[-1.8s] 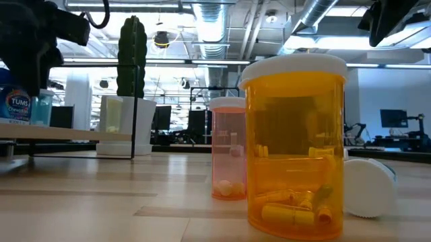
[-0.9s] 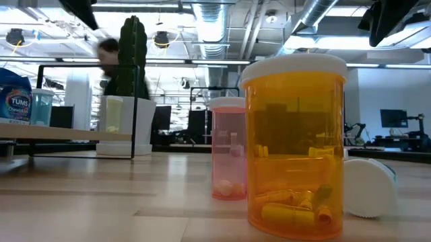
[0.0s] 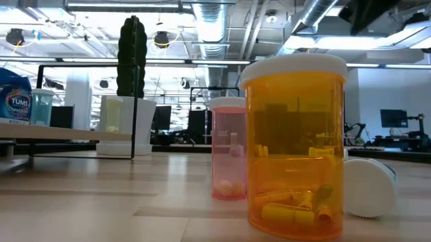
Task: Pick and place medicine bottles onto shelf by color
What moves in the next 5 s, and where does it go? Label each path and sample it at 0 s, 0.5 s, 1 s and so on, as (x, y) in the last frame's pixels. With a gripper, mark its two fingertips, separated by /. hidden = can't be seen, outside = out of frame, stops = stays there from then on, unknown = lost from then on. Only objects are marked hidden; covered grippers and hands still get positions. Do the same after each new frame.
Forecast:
robot's right gripper: (357, 20)/(346, 30) (292, 24)/(297, 29) (256, 37)/(262, 42) (238, 57)/(244, 59) (246, 110)/(254, 112) (250, 128)/(257, 130) (251, 136)/(257, 138) (255, 157)/(261, 157) (262, 152)/(266, 152) (277, 103)/(280, 107) (305, 10)/(305, 23)

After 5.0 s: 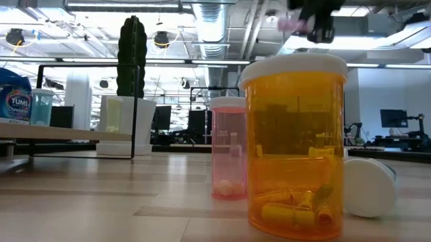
robot's right gripper: (305, 10)/(305, 23) outside outside outside outside outside outside outside outside outside outside

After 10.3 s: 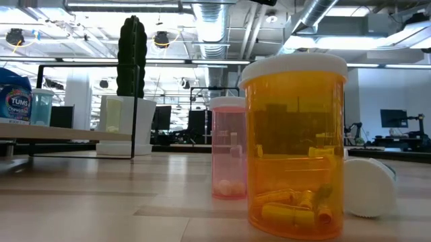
purple pill bottle: hidden hidden hidden (61, 60) (22, 63) (15, 88) (10, 94) (11, 99) (11, 101) (4, 100) (6, 100)
robot's left gripper: outside outside (214, 5)/outside (28, 56)/(26, 48) (21, 53)/(25, 49) (12, 82)/(20, 80) (7, 86)/(15, 85) (10, 91)/(18, 90) (8, 96)/(16, 96) outside/(12, 96) outside/(11, 72)
robot's right gripper: outside outside outside outside outside/(341, 6) outside/(341, 19) stops

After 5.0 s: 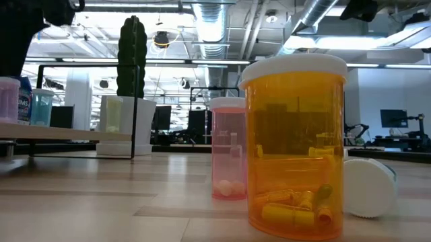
robot's left gripper: outside/(11, 75) (49, 34)/(65, 28) (140, 8)/outside (170, 7)/outside (173, 23)/(184, 14) (174, 29)/(184, 21) (174, 29)/(184, 21) (174, 29)/(184, 21) (183, 23)/(192, 15) (220, 27)/(228, 18) (262, 17)/(272, 3)
robot's right gripper: outside/(341, 19) (334, 20)/(334, 35) (330, 74)/(337, 79) (319, 107)/(328, 109) (320, 129)/(331, 130) (313, 135)/(324, 136) (317, 144)/(328, 145) (324, 144)/(329, 144) (325, 121)/(329, 122) (306, 52)/(310, 56) (306, 10)/(305, 19)

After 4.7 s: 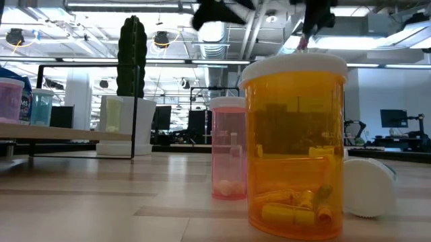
red pill bottle: (304, 42) (300, 15) (285, 14) (283, 11) (280, 7) hidden hidden hidden hidden hidden hidden
robot's left gripper: (245, 23)/(254, 11) (270, 18)/(282, 0) (274, 26)/(287, 14) (281, 21)/(289, 10) (285, 16)/(288, 12) outside outside outside outside outside outside
robot's right gripper: (305, 30)/(307, 36) (302, 5)/(301, 15) (287, 1)/(287, 13) outside/(283, 8) outside/(284, 8) outside outside outside outside outside outside

